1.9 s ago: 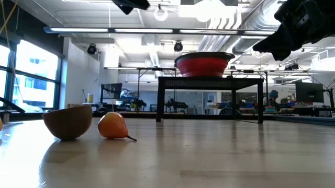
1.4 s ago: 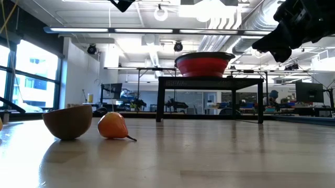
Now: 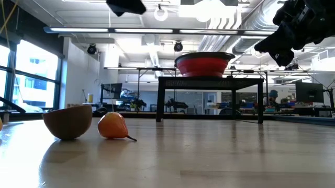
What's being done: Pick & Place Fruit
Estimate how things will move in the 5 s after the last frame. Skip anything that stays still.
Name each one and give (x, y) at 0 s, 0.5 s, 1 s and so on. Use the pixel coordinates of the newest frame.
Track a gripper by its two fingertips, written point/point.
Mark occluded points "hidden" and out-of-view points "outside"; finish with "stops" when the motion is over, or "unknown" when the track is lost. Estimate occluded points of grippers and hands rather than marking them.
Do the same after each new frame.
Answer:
brown kiwi half: (68, 122) (68, 122) (68, 122) (68, 122) (68, 122) (68, 122) (69, 122) (68, 123) (68, 123) (68, 114) (99, 74)
robot's left gripper: (145, 10)/outside (132, 24)/outside (117, 79)/(76, 53) (98, 110)/(55, 101) (91, 112)/(49, 104) (92, 115)/(50, 109) (83, 131)/(38, 131) (81, 131)/(45, 131) (77, 131)/(51, 130) (72, 129)/(45, 127) (105, 88)/(89, 76)
robot's right gripper: (255, 49)/(255, 49) (255, 49)/(255, 49) (256, 51)/(256, 51) (258, 55)/(258, 55) stops

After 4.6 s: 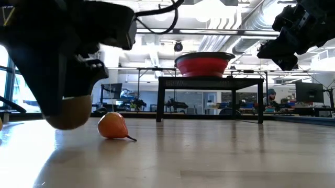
brown kiwi half: (68, 112) (115, 64) (183, 24) (196, 25) (191, 30) (189, 47) (188, 53) stops
robot's left gripper: (76, 124)/(50, 119) (118, 79)/(107, 64) (190, 33)/(196, 15) (194, 34)/(202, 26) (191, 31)/(200, 24) (190, 54)/(200, 51) (185, 57)/(196, 53) (186, 58)/(197, 54) stops
robot's right gripper: (258, 56)/(258, 57) (259, 58)/(259, 58) (261, 56)/(261, 57) (257, 57)/(257, 58) (253, 57)/(253, 57) (252, 56)/(252, 56) (252, 58)/(252, 59) (251, 62)/(251, 62) stops

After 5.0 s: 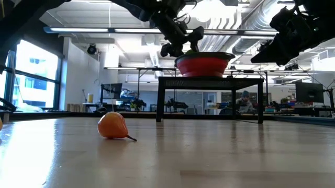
brown kiwi half: (191, 54) (191, 55) (192, 55) (192, 56) (206, 46) (208, 45) (207, 45) (206, 50) hidden hidden hidden
robot's left gripper: (187, 60)/(198, 55) (186, 62)/(197, 58) (187, 61)/(198, 57) (190, 61)/(201, 56) (206, 49)/(215, 40) (207, 50)/(215, 41) (206, 50)/(214, 41) (203, 53)/(213, 46) (205, 57)/(219, 47) (206, 58)/(219, 46) (206, 51)/(220, 40)
robot's right gripper: (251, 62)/(251, 62) (251, 61)/(251, 61) (251, 61)/(251, 61) (251, 60)/(251, 60) (245, 28)/(245, 28) stops

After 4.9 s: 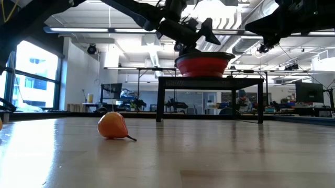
robot's left gripper: (207, 55)/(220, 44) (205, 35)/(218, 25) outside (186, 5)/outside outside (166, 9)/outside (164, 12)/outside (163, 11)/outside (168, 4)/outside outside (161, 1)/outside

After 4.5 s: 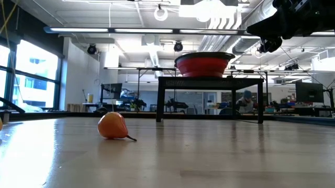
orange pear: (113, 126) (113, 126) (113, 126) (113, 126) (113, 126) (113, 126) (113, 126) (113, 126) (112, 126) (114, 121) (126, 95)
robot's left gripper: outside (161, 1)/outside (147, 64)/(126, 41) (133, 113)/(106, 108) (125, 120)/(98, 120) (123, 132)/(102, 137) (123, 132)/(102, 135) (120, 133)/(107, 135) (119, 133)/(109, 134) (119, 133)/(111, 134) (127, 122)/(120, 120)

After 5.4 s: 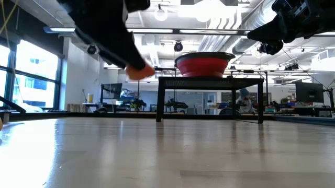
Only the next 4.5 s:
orange pear: (139, 70) (176, 43) (195, 30) (188, 28) (181, 26) (179, 27) (189, 34) (192, 51) hidden hidden
robot's left gripper: (145, 78)/(143, 71) (179, 49)/(184, 40) (196, 35)/(202, 27) (194, 20)/(199, 14) (184, 21)/(190, 17) (178, 28)/(182, 24) (188, 35)/(193, 32) (191, 55)/(196, 53) (185, 61)/(191, 59) (185, 61)/(192, 58)
robot's right gripper: (247, 35)/(247, 36) (247, 35)/(247, 36) (247, 35)/(247, 36) (246, 33)/(246, 33) (242, 20)/(242, 20) (242, 20)/(242, 20) (242, 17)/(242, 17) (242, 21)/(242, 21) stops

